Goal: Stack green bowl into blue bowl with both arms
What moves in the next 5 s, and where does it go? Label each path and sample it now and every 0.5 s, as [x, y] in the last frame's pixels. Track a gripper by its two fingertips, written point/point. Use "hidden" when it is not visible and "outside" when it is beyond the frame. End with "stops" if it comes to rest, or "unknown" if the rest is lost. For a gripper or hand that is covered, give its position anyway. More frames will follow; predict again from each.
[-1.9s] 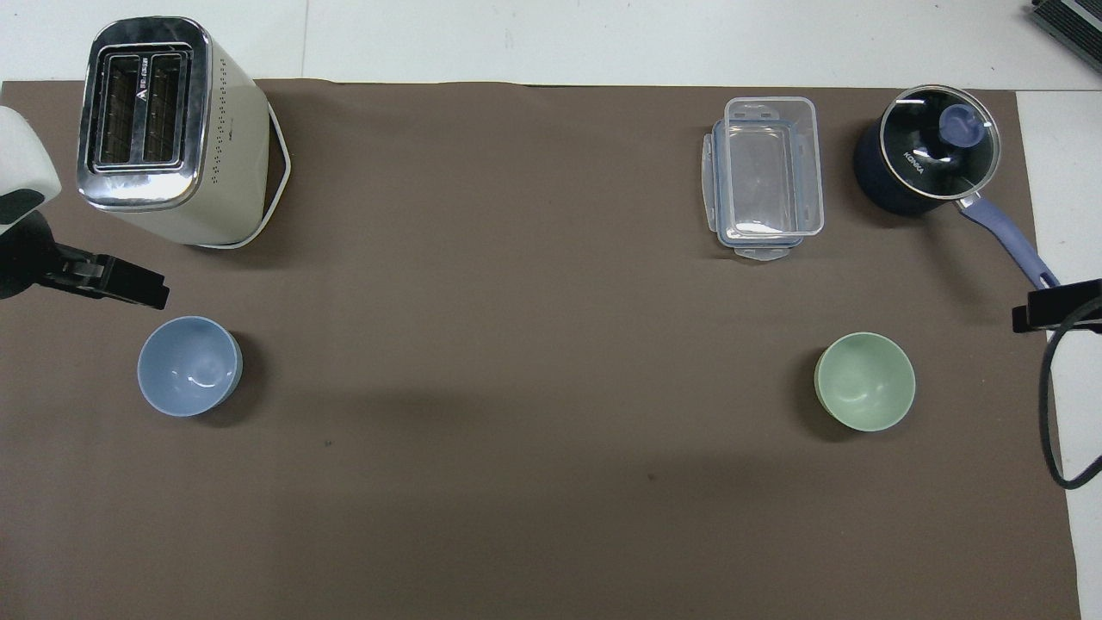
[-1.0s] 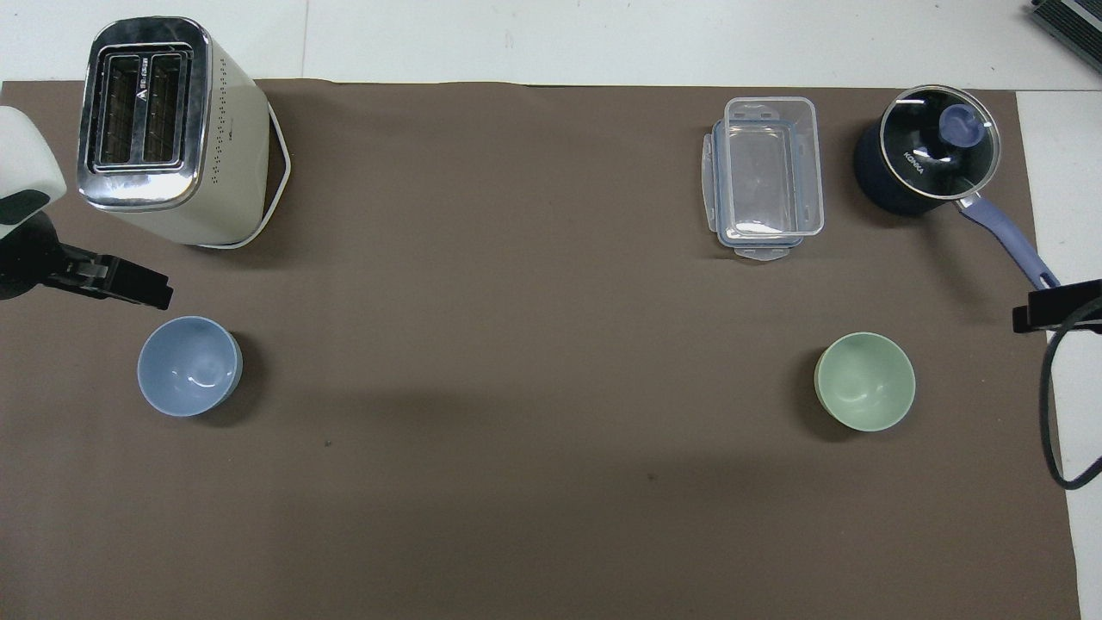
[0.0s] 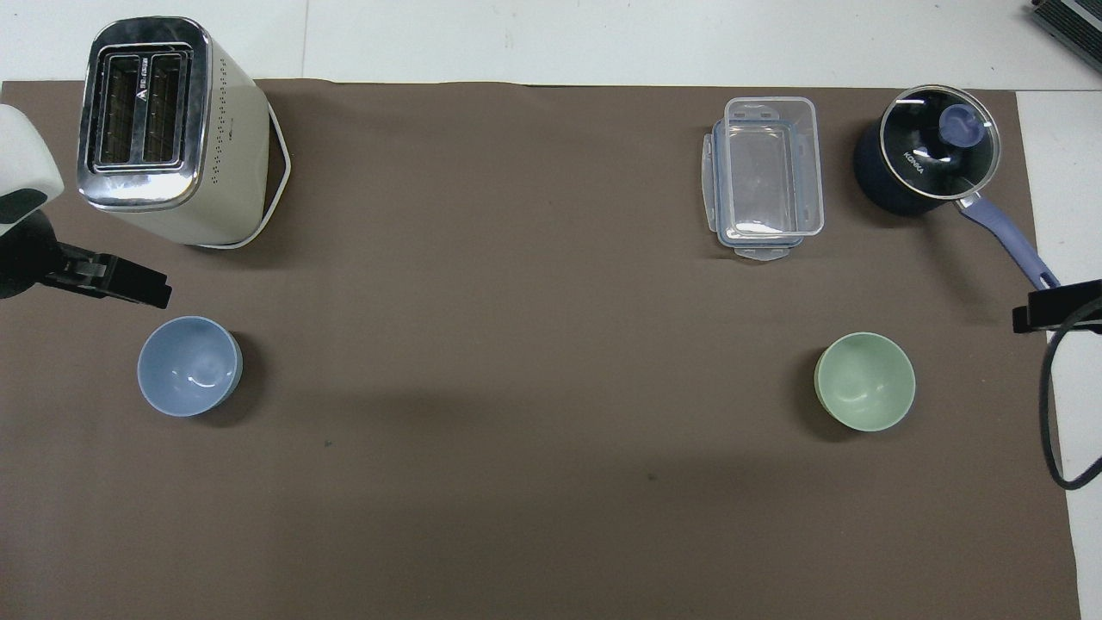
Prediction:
robot's left gripper: [160, 295]/[71, 279] [153, 294]/[64, 279] [152, 295]/[63, 280] [145, 293]/[56, 278] [115, 308]/[34, 290] [119, 335]/[46, 318] [134, 348]/[67, 337] [129, 354]/[67, 346] [161, 352]/[104, 349] [169, 358]/[140, 358] [150, 351]/[147, 351]

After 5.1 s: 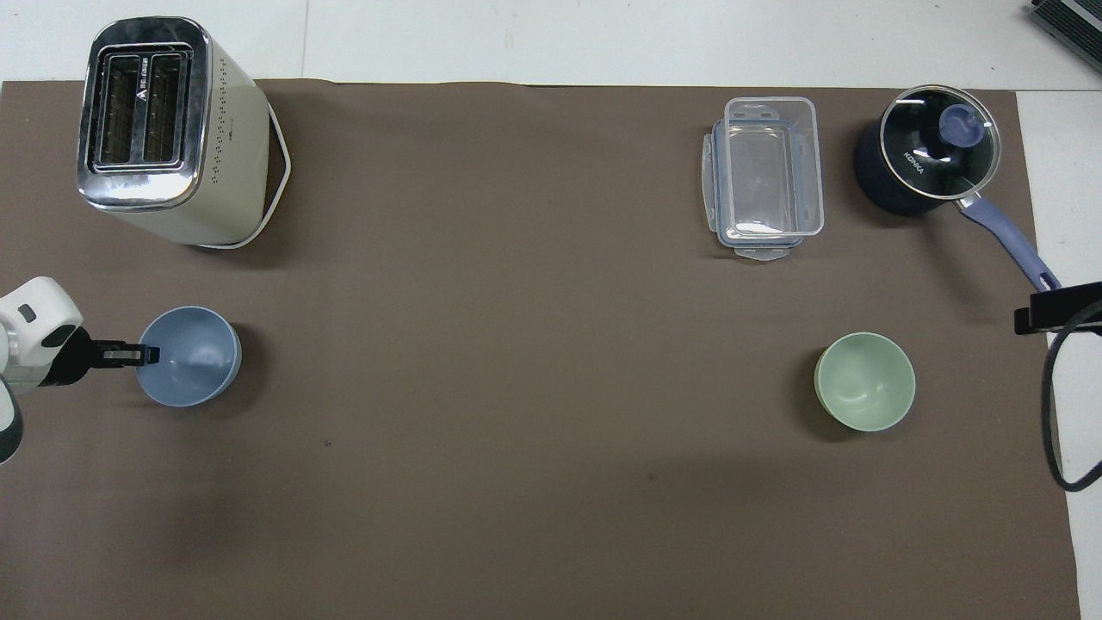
blue bowl: [189, 356] [208, 355] [374, 341] [467, 351] [521, 383] stops
robot's left gripper: [148, 348]/[145, 348] [198, 343]/[195, 343] [333, 337]/[330, 337] [479, 371]/[476, 371] [481, 379]/[475, 379] [495, 379]/[450, 380] [416, 331]/[348, 328] [259, 305]/[180, 297] [143, 280]/[53, 271] [145, 280]/[57, 269] [145, 308]/[59, 294]
robot's right gripper: outside/[1018, 320] outside/[1018, 320] outside/[1018, 320] outside/[1018, 320] outside/[1018, 320] outside/[1018, 320] outside/[1018, 320] outside/[1018, 320] outside/[1011, 328] [1029, 331]/[946, 339] [969, 353]/[904, 365]

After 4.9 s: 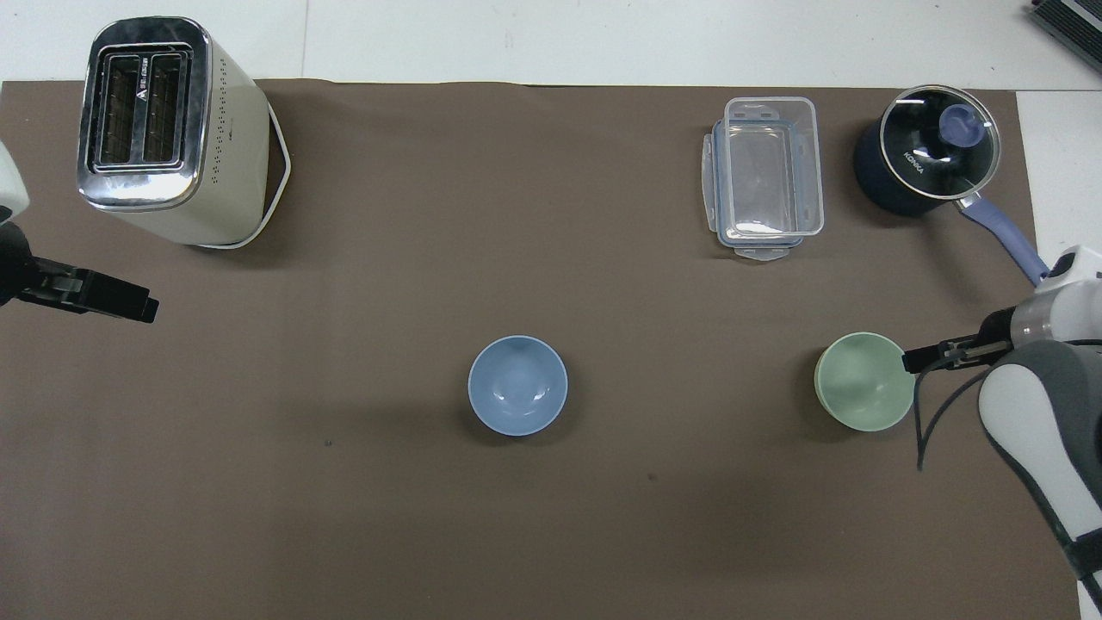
green bowl: [864, 381] [864, 381] [868, 378] [883, 370] [855, 352] [732, 354] [593, 369] [517, 378] [510, 383] [519, 380] [520, 380]
robot's right gripper: [974, 349]/[908, 361] [946, 375]/[887, 386] [919, 382]/[897, 386] [921, 368]/[918, 368] [920, 340]/[917, 341] [785, 351]/[781, 351] [638, 377]/[634, 377] [564, 387]/[560, 386] [556, 397]/[552, 396] [573, 384]/[569, 384] [570, 391]/[567, 390]

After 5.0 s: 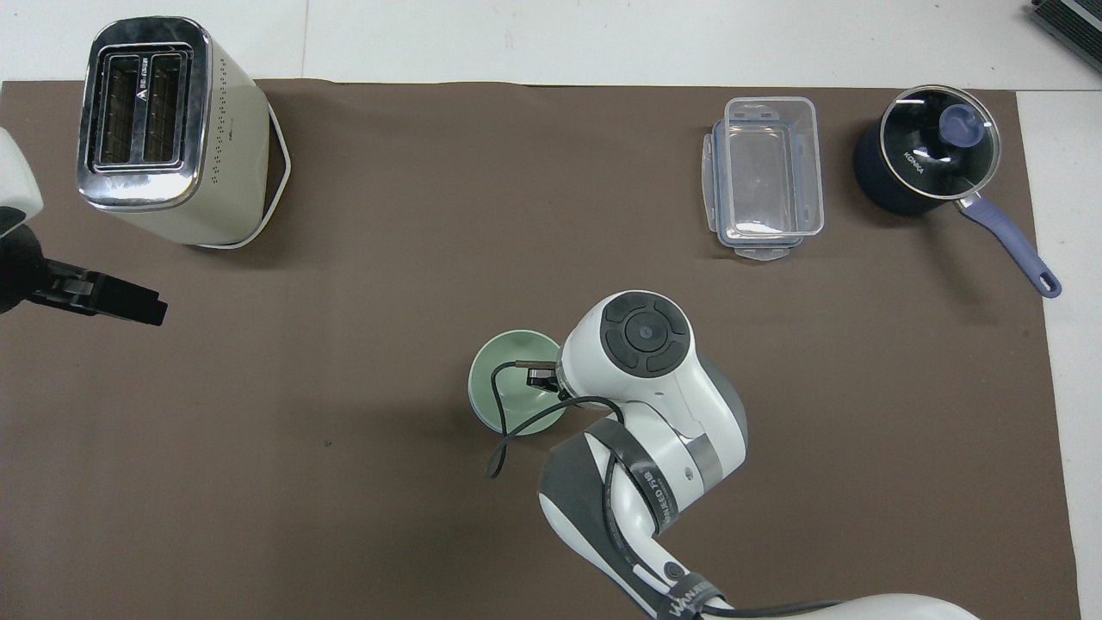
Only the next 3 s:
robot's right gripper: [570, 391]/[567, 391] [579, 393]/[556, 391] [640, 333]/[573, 324] [705, 305]/[628, 296] [802, 294]/[708, 275] [946, 286]/[847, 246] outside/[1021, 301]

